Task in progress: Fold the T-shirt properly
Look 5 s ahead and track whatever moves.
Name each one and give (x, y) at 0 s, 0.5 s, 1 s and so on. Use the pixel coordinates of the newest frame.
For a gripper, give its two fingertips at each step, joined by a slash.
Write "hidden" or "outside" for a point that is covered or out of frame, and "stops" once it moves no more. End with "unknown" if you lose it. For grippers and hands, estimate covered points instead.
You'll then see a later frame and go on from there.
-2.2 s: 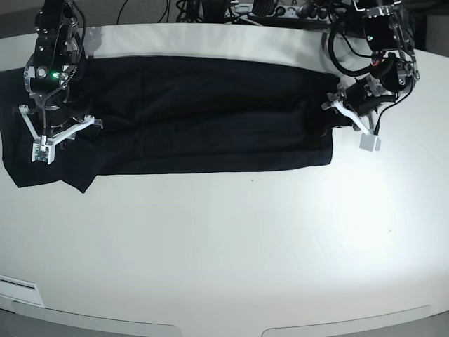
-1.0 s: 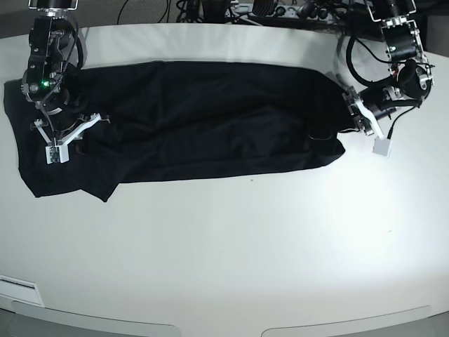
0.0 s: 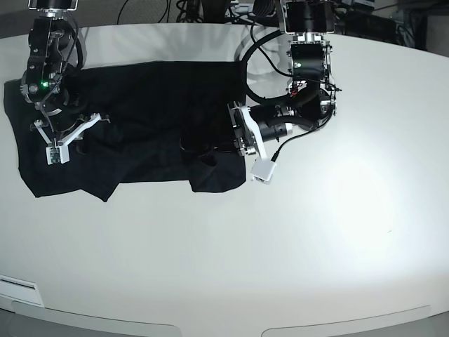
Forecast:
black T-shirt: (126, 126) (130, 125) (129, 125) (130, 124) (133, 124) (146, 122) (155, 125) (162, 125) (137, 130) (107, 142) (121, 149)
robot's left gripper: (185, 149)/(184, 148) (162, 141)/(154, 125) (177, 158)/(176, 158) (211, 150)/(211, 150) (182, 143)/(181, 143) (199, 131)/(199, 131) (213, 130)/(213, 130) (214, 129)/(214, 129) (210, 156)/(210, 156) (256, 155)/(251, 150) (241, 130)/(235, 125)
robot's right gripper: (96, 140)/(95, 141) (104, 139)/(101, 140) (104, 139)/(101, 139) (105, 139)/(101, 140) (107, 140)/(103, 141) (65, 189)/(43, 192) (55, 144)/(43, 140) (97, 141)/(90, 140) (85, 149)/(83, 149) (35, 176)/(33, 176) (89, 181)/(85, 182)

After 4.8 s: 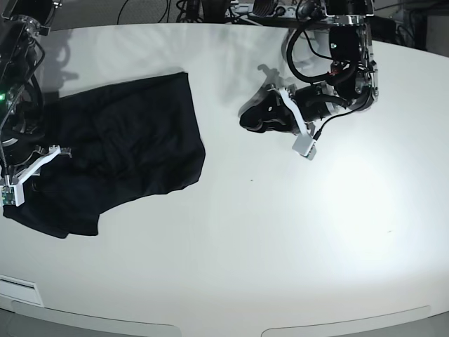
black T-shirt: (104, 152) (147, 144) (168, 139) (191, 131) (207, 119) (203, 118) (205, 122) (216, 135) (228, 149) stops
robot's left gripper: (247, 131)/(242, 126) (240, 131)/(235, 126) (241, 131)/(236, 127) (301, 170)/(296, 166) (324, 182)/(324, 182) (209, 116)/(209, 116) (217, 71)/(217, 71) (264, 138)/(264, 138) (271, 204)/(271, 204) (276, 234)/(276, 233) (285, 146)/(285, 145)
robot's right gripper: (40, 190)/(37, 190) (130, 167)/(127, 168) (215, 133)/(205, 142) (262, 102)/(252, 135) (237, 156)/(236, 157) (199, 216)/(198, 217) (167, 184)/(166, 185) (159, 134)/(158, 135) (176, 93)/(175, 94) (169, 136)/(168, 137) (133, 112)/(133, 113)

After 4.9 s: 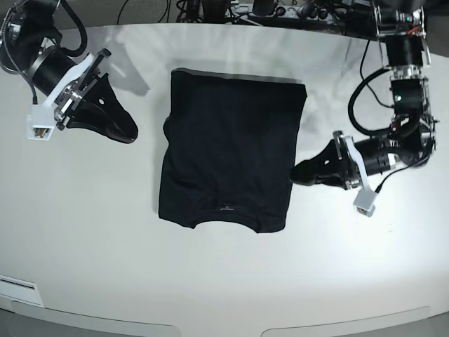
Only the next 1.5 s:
robot's left gripper: (291, 177)/(291, 177) (286, 40)/(286, 40) outside (306, 9)/(306, 9)
robot's right gripper: (137, 128)/(137, 129) (99, 51)/(98, 52) outside (128, 0)/(127, 1)

